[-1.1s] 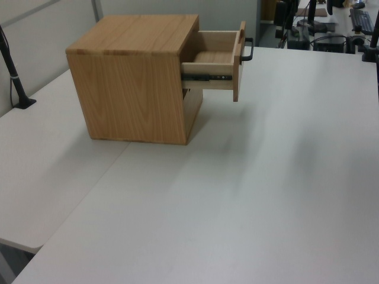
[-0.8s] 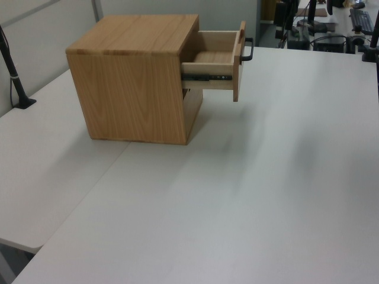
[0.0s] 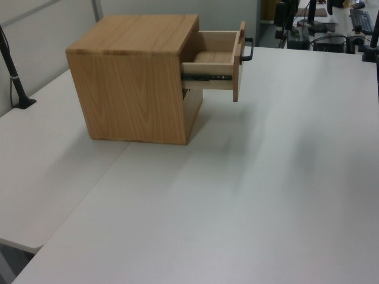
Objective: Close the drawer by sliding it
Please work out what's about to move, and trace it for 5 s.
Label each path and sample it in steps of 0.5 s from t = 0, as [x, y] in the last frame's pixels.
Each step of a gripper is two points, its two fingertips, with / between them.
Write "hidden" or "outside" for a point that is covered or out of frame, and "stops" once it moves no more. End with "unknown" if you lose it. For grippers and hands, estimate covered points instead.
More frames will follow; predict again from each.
wooden drawer with black handle: [213, 60] [213, 60] [213, 60] [213, 60] [200, 60] [180, 59] [166, 59] stops
gripper: [288, 31]/[279, 39] [286, 33]/[283, 42] [277, 45]/[276, 51] [257, 58]/[257, 58] [240, 59]/[240, 59] [221, 52]/[221, 52] [205, 51]/[205, 51] [204, 52]/[204, 52] [226, 46]/[225, 46] [262, 44]/[262, 44] [286, 37]/[278, 44]

